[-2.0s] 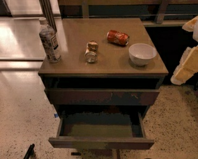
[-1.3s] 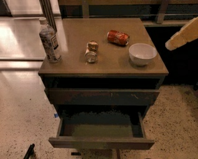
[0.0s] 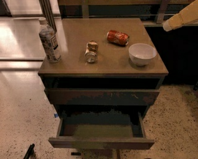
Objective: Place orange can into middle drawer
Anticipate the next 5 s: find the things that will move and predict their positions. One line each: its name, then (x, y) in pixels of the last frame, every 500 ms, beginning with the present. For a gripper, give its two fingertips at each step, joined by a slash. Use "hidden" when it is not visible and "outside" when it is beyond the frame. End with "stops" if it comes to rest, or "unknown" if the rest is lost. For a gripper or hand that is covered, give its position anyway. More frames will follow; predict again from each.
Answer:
robot gripper: (166, 27)/(197, 19) (145, 25)/(175, 25) (124, 24)/(152, 31) (109, 24)/(139, 29) (100, 30)/(133, 28) (97, 34)/(130, 29) (96, 35)/(129, 32) (93, 36)/(125, 34) (87, 37)/(118, 36) (82, 40)/(113, 38) (81, 43)/(111, 40)

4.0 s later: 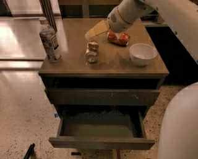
orange can: (92, 52) (92, 52) (92, 51) (93, 51) (94, 51) (97, 50) (100, 49) (101, 49) (105, 51) (112, 55) (119, 60)
robot gripper: (87, 37)/(118, 36) (82, 40)/(113, 38) (81, 43)/(111, 40) (81, 46)/(111, 43) (81, 50)/(110, 46) (86, 52)/(110, 47) (91, 53)/(109, 47) (93, 52)/(108, 47) (97, 55)/(111, 49) (102, 59)/(115, 52) (107, 63)/(119, 55)

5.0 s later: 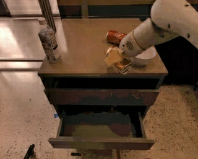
orange can: (119, 60) (123, 72) (122, 76) (119, 81) (117, 93) (118, 103) (116, 105) (115, 107) (116, 112) (117, 120) (118, 125)
robot gripper: (107, 63)/(119, 55) (110, 73)/(121, 65) (109, 78)/(120, 69) (107, 83)/(118, 73) (105, 95)/(116, 85) (106, 103)/(116, 94) (105, 105)/(115, 97) (104, 106)/(114, 99) (105, 111)/(116, 105) (107, 118)/(118, 113) (110, 123)/(121, 119)

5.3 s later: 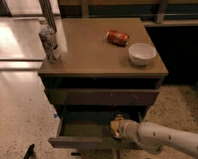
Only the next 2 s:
orange can: (119, 127) (119, 123) (118, 122) (118, 122) (116, 123)
robot gripper: (112, 125)/(123, 121) (111, 122)/(122, 118) (112, 120)/(122, 117) (111, 120)/(123, 117) (108, 120)/(125, 117)

